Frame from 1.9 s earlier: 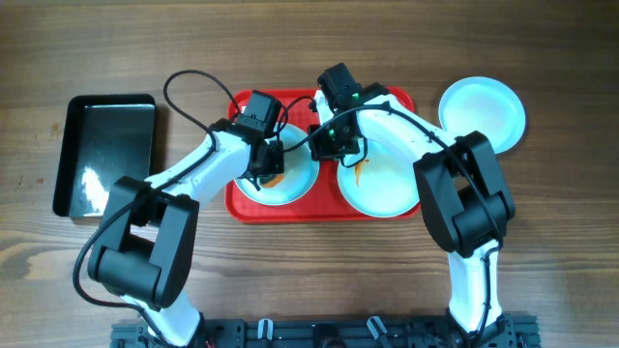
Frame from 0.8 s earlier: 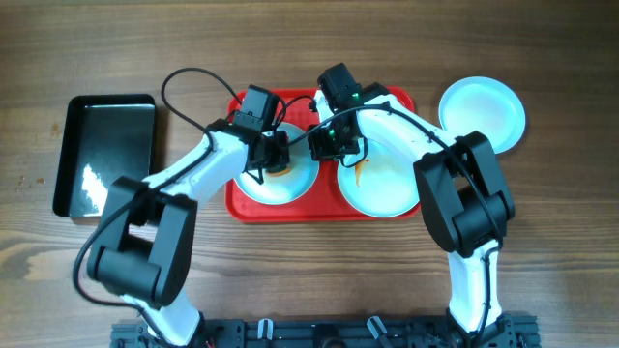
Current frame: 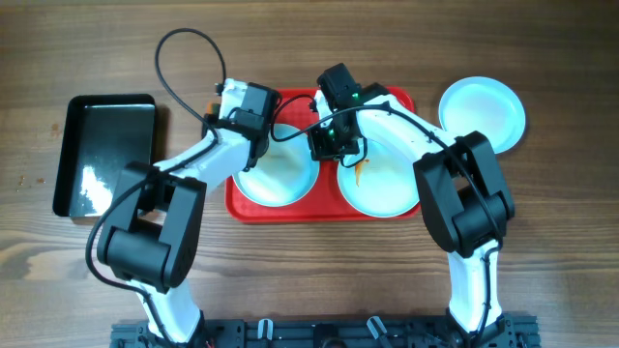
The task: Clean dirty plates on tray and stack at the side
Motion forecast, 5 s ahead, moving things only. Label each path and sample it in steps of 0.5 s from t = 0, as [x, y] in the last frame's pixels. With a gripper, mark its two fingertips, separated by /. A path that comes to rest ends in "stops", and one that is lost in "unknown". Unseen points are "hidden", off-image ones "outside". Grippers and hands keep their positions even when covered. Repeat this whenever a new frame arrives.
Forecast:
orange and green sponge: [217, 116] [235, 128] [244, 145] [233, 129] [257, 151] [249, 167] [251, 169] stops
light blue plate: [276, 165] [276, 164] [276, 163] [278, 161] [292, 146] [348, 79] [417, 80] [485, 80] [501, 96] [485, 117] [485, 117]
robot's left gripper: [213, 124]/[213, 124] [253, 136]/[253, 136] [236, 147]/[236, 147] [240, 123]/[240, 123] [249, 143]/[249, 143] [247, 161]/[247, 161] [253, 162]/[253, 162] stops
robot's right gripper: [315, 158]/[315, 158] [315, 158]/[315, 158] [313, 158]/[313, 158] [314, 157]/[315, 157] [329, 146]/[329, 146] [391, 57]/[392, 57] [370, 45]/[371, 44] [499, 51]/[500, 51] [515, 120]/[533, 137] [424, 153]/[446, 165] [413, 195]/[425, 201]

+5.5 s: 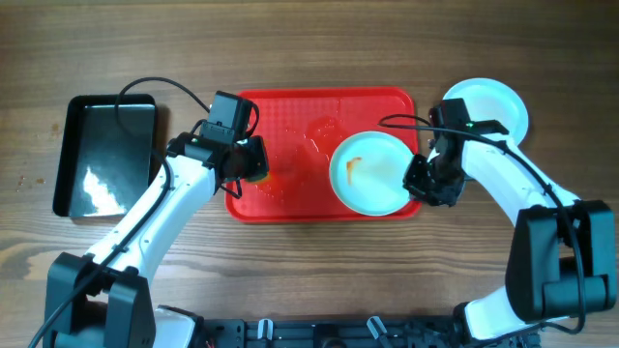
orange and green sponge: [256, 165] [256, 165] [256, 165] [256, 165] [271, 158] [296, 155] hidden hidden hidden [295, 134] hidden
light blue plate: [373, 173] [348, 161] [343, 159] [342, 158] [323, 157] [303, 155] [303, 153] [301, 154] stops
robot's left gripper: [255, 160]/[255, 160] [255, 159]/[255, 159] [255, 159]/[255, 159] [255, 159]/[255, 159] [257, 158]/[257, 158] [297, 155]/[298, 154] [289, 149]/[289, 149] [279, 111]/[279, 111] [305, 145]/[305, 145] [283, 133]/[283, 133] [238, 102]/[238, 102]
robot's right gripper: [411, 196]/[412, 196] [351, 186]/[351, 186] [385, 142]/[392, 143] [371, 163]/[390, 165] [354, 158]/[354, 158] [341, 154]/[341, 154] stops

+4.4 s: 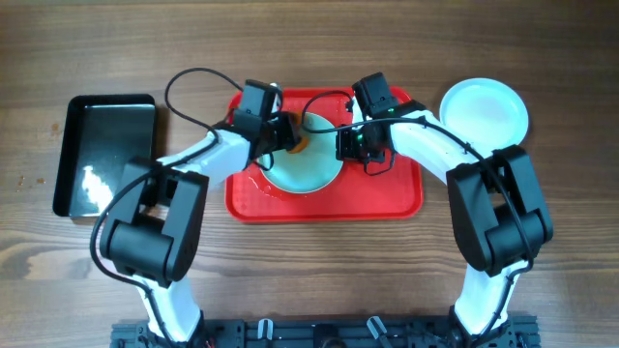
orange and green sponge: [295, 134] hidden [281, 165] hidden hidden [230, 139] [230, 139] [230, 139] [190, 125] [130, 154] hidden
light blue plate: [301, 153] [298, 155] [299, 157] [296, 157] [318, 133] [355, 95] [362, 83] [461, 103] [484, 114] stops
robot's left gripper: [292, 133]/[292, 133] [235, 109]/[236, 109] [283, 159]/[283, 159] [253, 144]/[253, 144] [228, 95]/[228, 95] [226, 137]/[226, 137] [226, 138]/[226, 138] [226, 138]/[226, 138] [202, 124]/[202, 124] [99, 153]/[101, 149] [84, 146]/[100, 116]
robot's right gripper: [340, 156]/[340, 156] [337, 157]/[338, 157] [338, 157]/[338, 157] [332, 158]/[332, 158] [348, 153]/[348, 153] [394, 84]/[394, 84] [397, 63]/[398, 63] [532, 112]/[532, 112] [424, 98]/[461, 118] [273, 151]/[317, 144] [283, 145]/[330, 138]

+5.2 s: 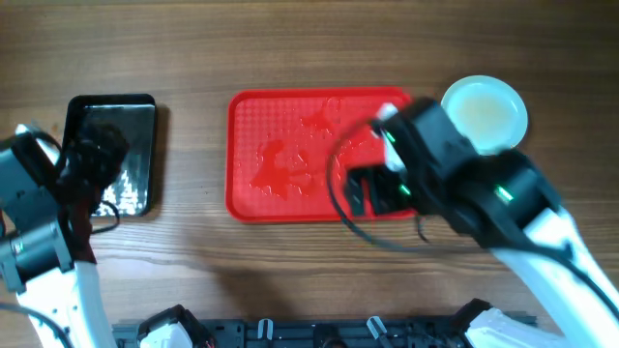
robot's left gripper: [91, 174]/[116, 129] [96, 180]/[121, 135] [98, 180]/[122, 135] [98, 181]/[123, 136] [98, 181]/[123, 136] [98, 181]/[123, 136] [101, 226]/[129, 179] [171, 182]/[215, 177] [176, 189]/[221, 188] [169, 181]/[221, 187] [160, 183]/[212, 184]
robot's right gripper: [347, 192]/[401, 182] [371, 215]/[428, 215] [387, 166]/[435, 156] [418, 186]/[464, 171] [433, 180]/[485, 173] [439, 178]/[492, 174] stops

